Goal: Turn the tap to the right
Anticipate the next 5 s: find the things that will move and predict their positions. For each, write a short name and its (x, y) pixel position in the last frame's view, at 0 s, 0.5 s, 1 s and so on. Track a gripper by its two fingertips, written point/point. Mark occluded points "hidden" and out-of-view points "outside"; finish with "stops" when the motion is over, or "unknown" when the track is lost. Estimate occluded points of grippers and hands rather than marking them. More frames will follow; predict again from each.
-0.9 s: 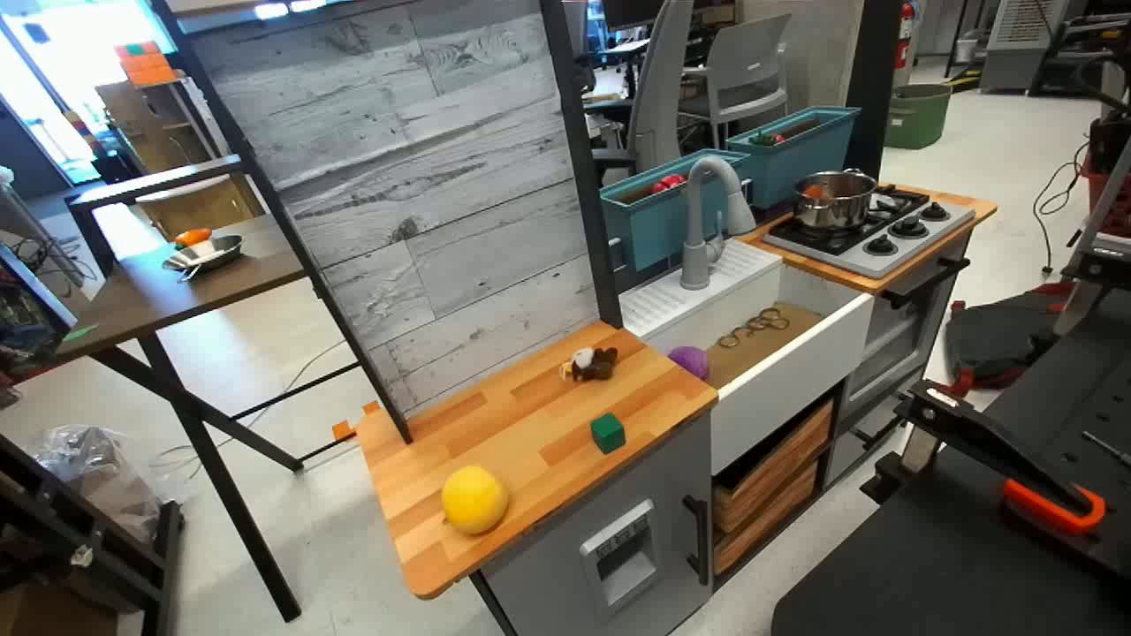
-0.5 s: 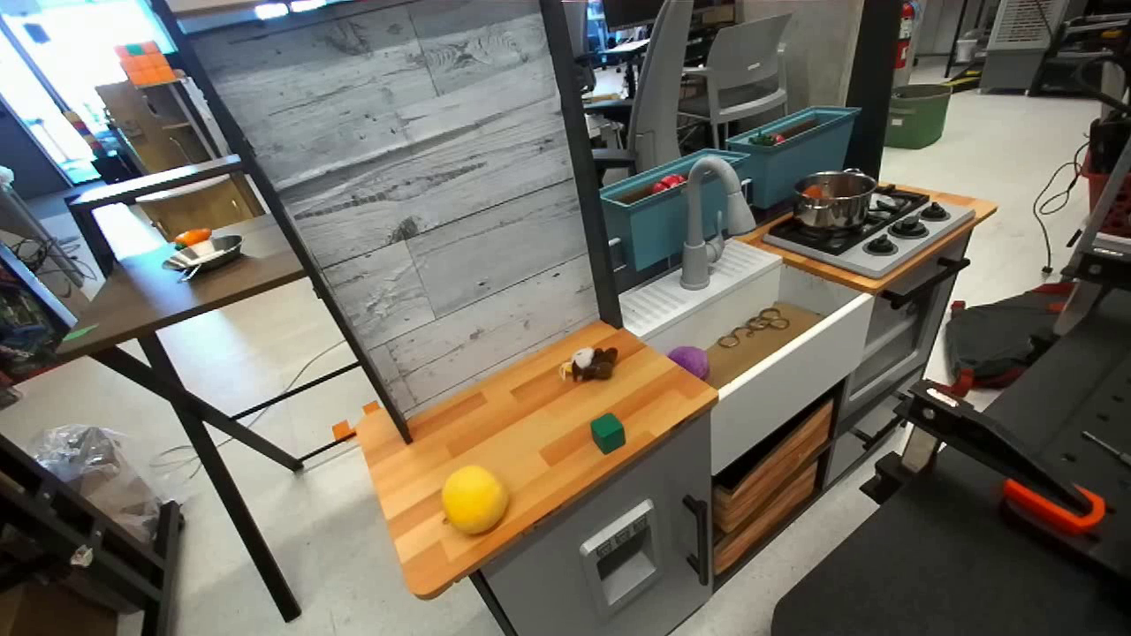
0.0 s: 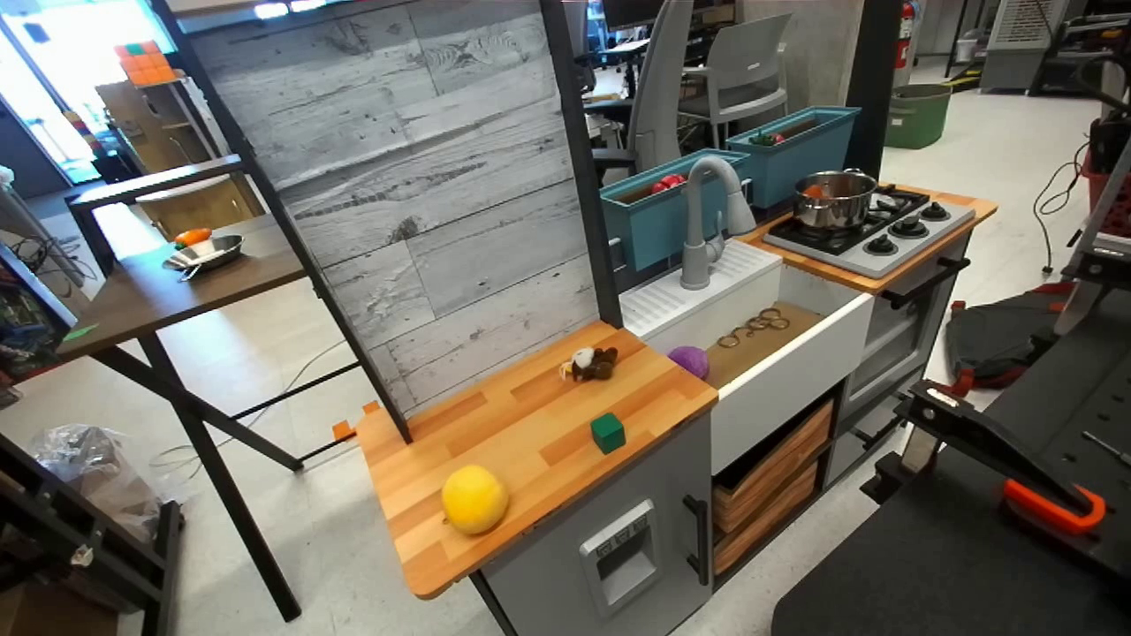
gripper: outside outside/(859, 2) (889, 121)/(831, 170) (828, 202)/(764, 237) (774, 212)/(714, 237) (761, 218)/(729, 232) (767, 214)/(743, 229) (772, 202)/(754, 218) (769, 196)/(758, 210) (768, 193)/(761, 208) (837, 176)/(826, 209)

